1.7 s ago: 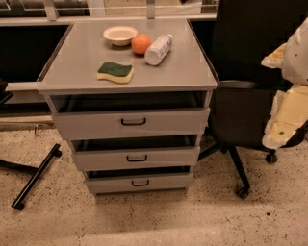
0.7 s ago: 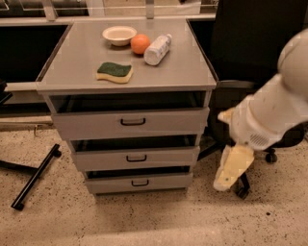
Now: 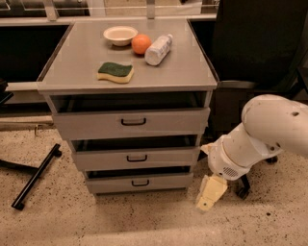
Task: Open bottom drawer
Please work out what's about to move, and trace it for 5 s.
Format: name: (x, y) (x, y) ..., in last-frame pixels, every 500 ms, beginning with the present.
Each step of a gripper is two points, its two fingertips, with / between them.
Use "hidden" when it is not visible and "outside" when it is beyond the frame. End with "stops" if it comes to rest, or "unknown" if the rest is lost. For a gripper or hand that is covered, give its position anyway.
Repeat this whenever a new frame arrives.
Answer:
white robot gripper with yellow fingers: (201, 148)/(200, 210) (183, 152)/(182, 207) (174, 157)/(174, 209) (169, 164)/(169, 213) (170, 168)/(169, 214) (174, 172)/(170, 214) (176, 175)/(171, 214) (176, 176)/(169, 213) (176, 172)/(167, 206) (177, 168)/(166, 200) (177, 168)/(166, 200)

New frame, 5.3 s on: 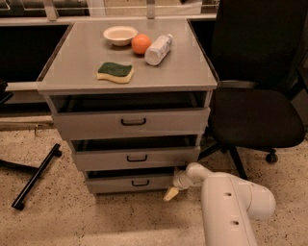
grey drawer with black handle: (139, 181) (139, 182) (139, 186) (139, 189) (139, 190) (139, 192) (140, 194) (140, 195) (140, 197) (140, 200) (140, 203)
white robot gripper with yellow fingers: (176, 168)/(165, 200) (176, 171)/(166, 203) (175, 178)/(168, 211) (175, 184)/(168, 218) (175, 187)/(167, 221) (176, 189)/(167, 225) (177, 193)/(169, 228) (176, 197)/(168, 232) (178, 200)/(168, 235) (178, 205)/(169, 240) (179, 210)/(169, 243)

